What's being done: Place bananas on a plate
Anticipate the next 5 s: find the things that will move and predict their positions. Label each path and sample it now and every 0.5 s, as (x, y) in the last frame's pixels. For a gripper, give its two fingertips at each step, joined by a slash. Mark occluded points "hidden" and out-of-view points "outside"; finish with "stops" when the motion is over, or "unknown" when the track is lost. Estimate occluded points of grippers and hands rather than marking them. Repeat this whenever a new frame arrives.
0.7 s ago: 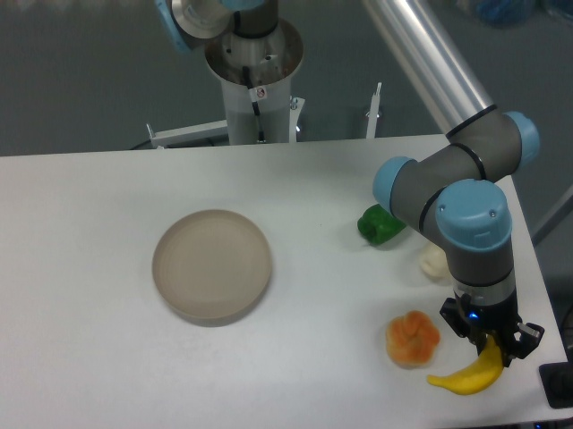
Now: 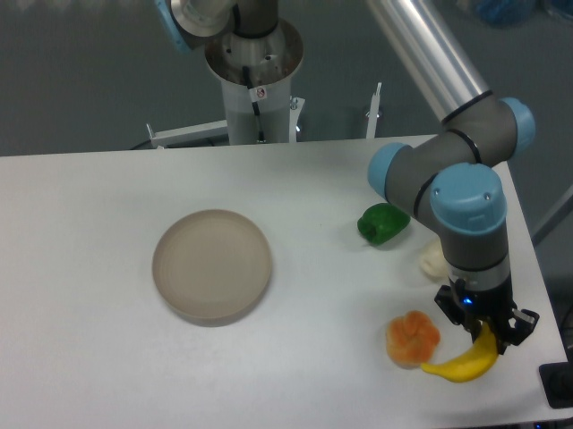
yellow banana: (479, 339) (419, 313) (360, 287) (307, 280) (258, 270) (227, 265) (223, 267) stops
gripper: (503, 350)/(482, 343) (458, 312)/(440, 305) (375, 292)/(357, 287) (307, 284)/(291, 281) (260, 270)/(245, 267) (237, 269)/(222, 265) (237, 271)/(223, 267) (239, 273)/(222, 268) (244, 273)/(220, 267) (278, 277)/(231, 269) (366, 291)/(316, 278)

